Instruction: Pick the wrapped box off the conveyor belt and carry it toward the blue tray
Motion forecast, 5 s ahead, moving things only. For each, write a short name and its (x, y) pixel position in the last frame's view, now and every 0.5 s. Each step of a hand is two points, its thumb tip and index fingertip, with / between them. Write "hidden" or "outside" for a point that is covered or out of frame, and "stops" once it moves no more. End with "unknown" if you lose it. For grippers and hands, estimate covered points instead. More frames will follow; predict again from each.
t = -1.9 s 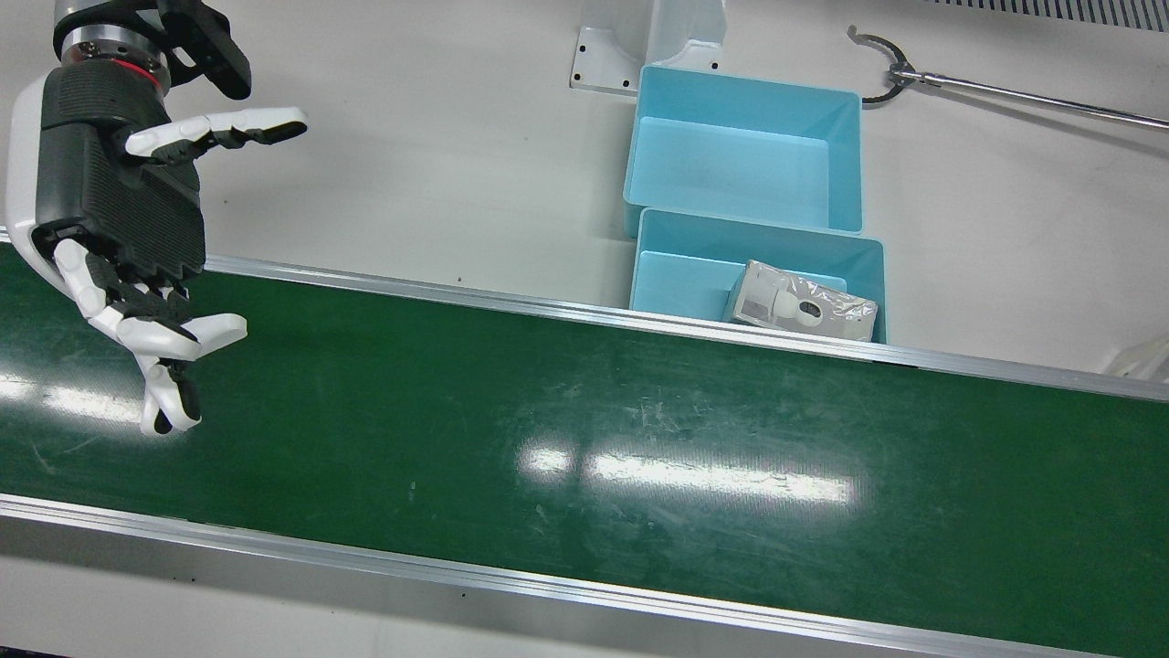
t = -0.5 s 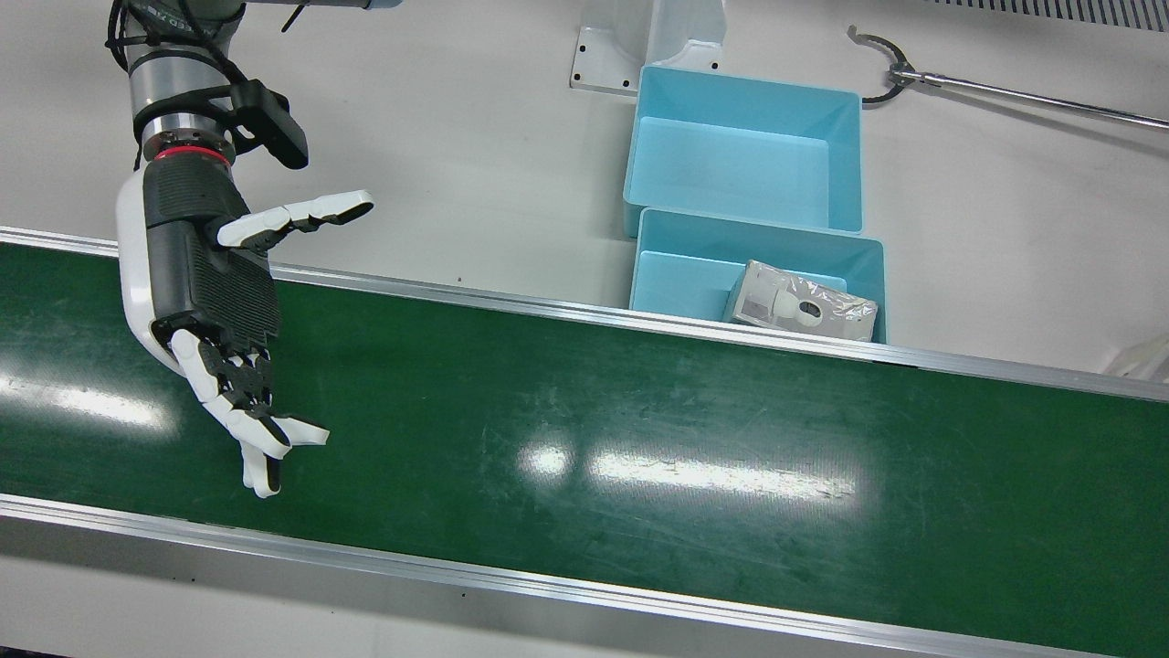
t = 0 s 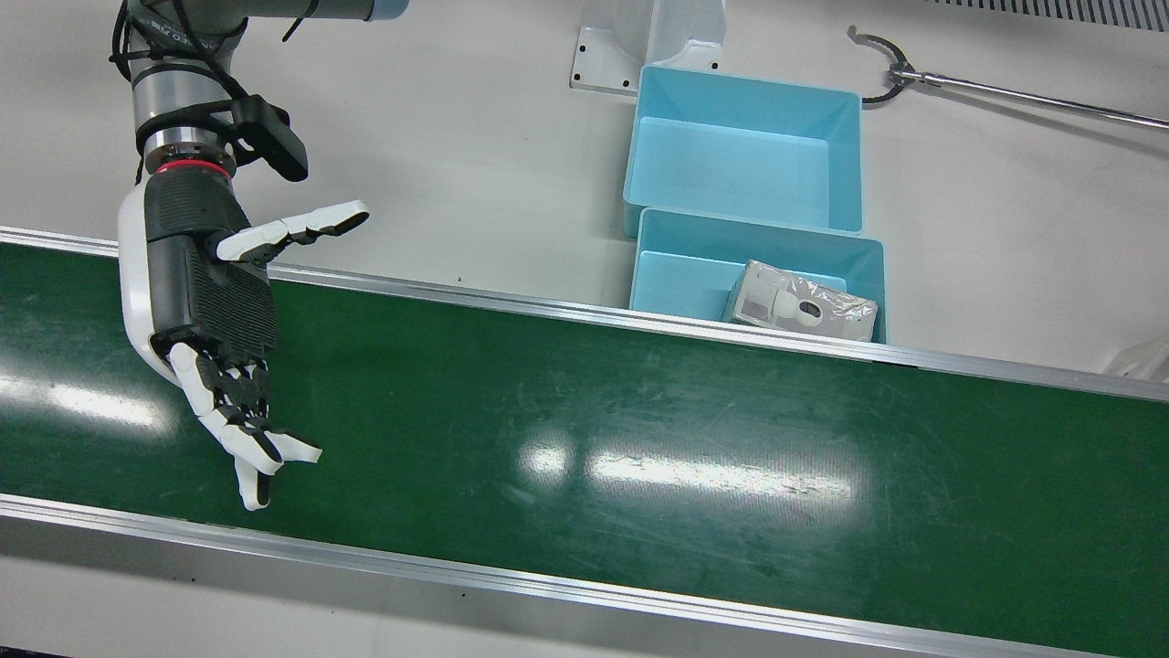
plastic-wrapped white box: hidden hidden hidden hidden hidden (1155, 498) (1135, 489) (1115, 480) (1091, 472) (1057, 466) (1023, 460)
five-fingered robot hand: (367, 212)/(278, 468) (364, 206)/(281, 463) (364, 209)/(279, 469) (366, 214)/(277, 475) (371, 215)/(287, 471) (375, 216)/(296, 468) (377, 214)/(298, 466) (379, 213)/(300, 464) (381, 213)/(303, 463) (385, 217)/(308, 464) (390, 220)/(312, 465)

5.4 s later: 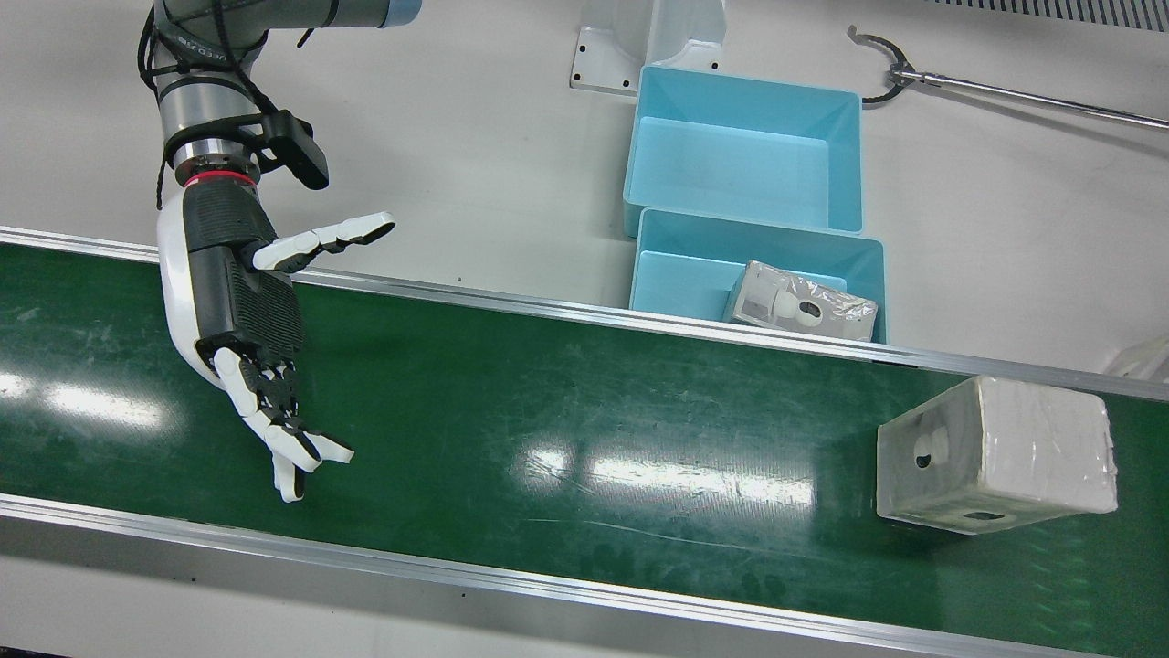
plastic-wrapped white box: (997, 455) (950, 448) (903, 441) (859, 435) (820, 430) (763, 422) (691, 412) (640, 405) (592, 397) (548, 394) (506, 391)
five-fingered robot hand: (393, 223)/(316, 466) (395, 224)/(315, 467) (398, 224)/(313, 469) (400, 226)/(311, 470) (400, 228)/(308, 472) (401, 230)/(309, 474) (403, 232)/(312, 475) (415, 234)/(332, 478) (428, 236)/(354, 480) (434, 258)/(390, 484) (439, 283)/(428, 487)

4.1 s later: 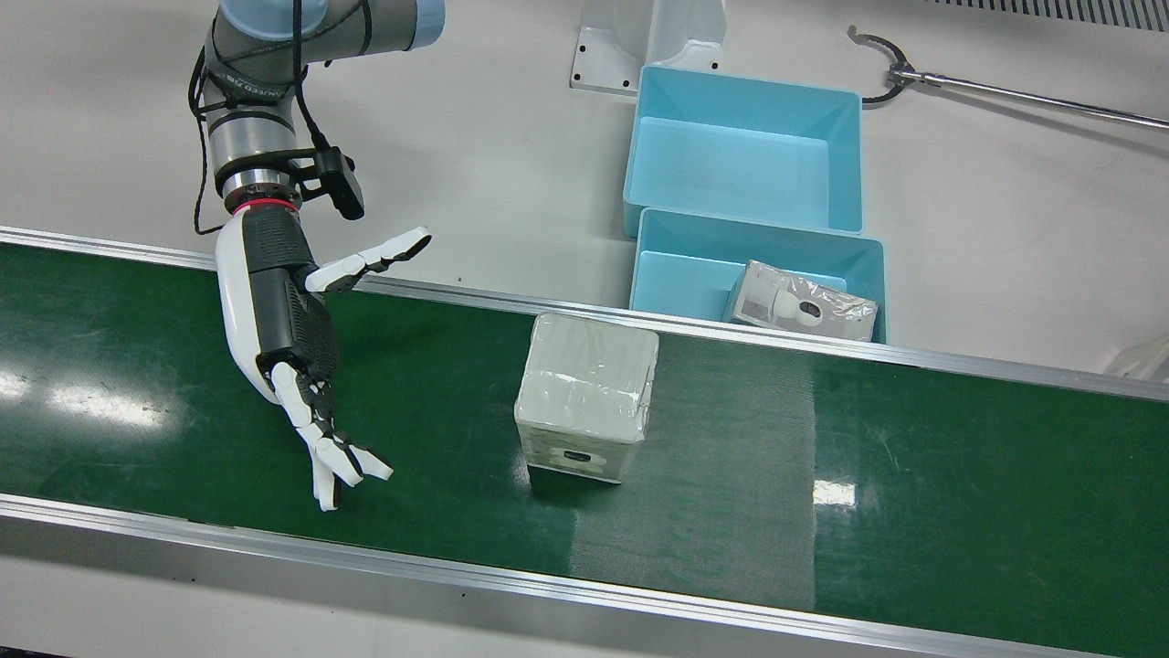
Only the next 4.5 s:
plastic-wrapped white box: (586, 397) (544, 393) (501, 390) (469, 384) (489, 363) (553, 255) (616, 179) (669, 181) (705, 221) (720, 250)
five-fingered robot hand: (429, 236)/(356, 481) (434, 261)/(394, 484) (440, 286)/(432, 487) (447, 306)/(470, 482) (463, 297)/(508, 432) (550, 182)/(532, 346) (621, 104)/(573, 276) (649, 115)/(649, 242) (665, 111)/(679, 255) (670, 106)/(683, 272)

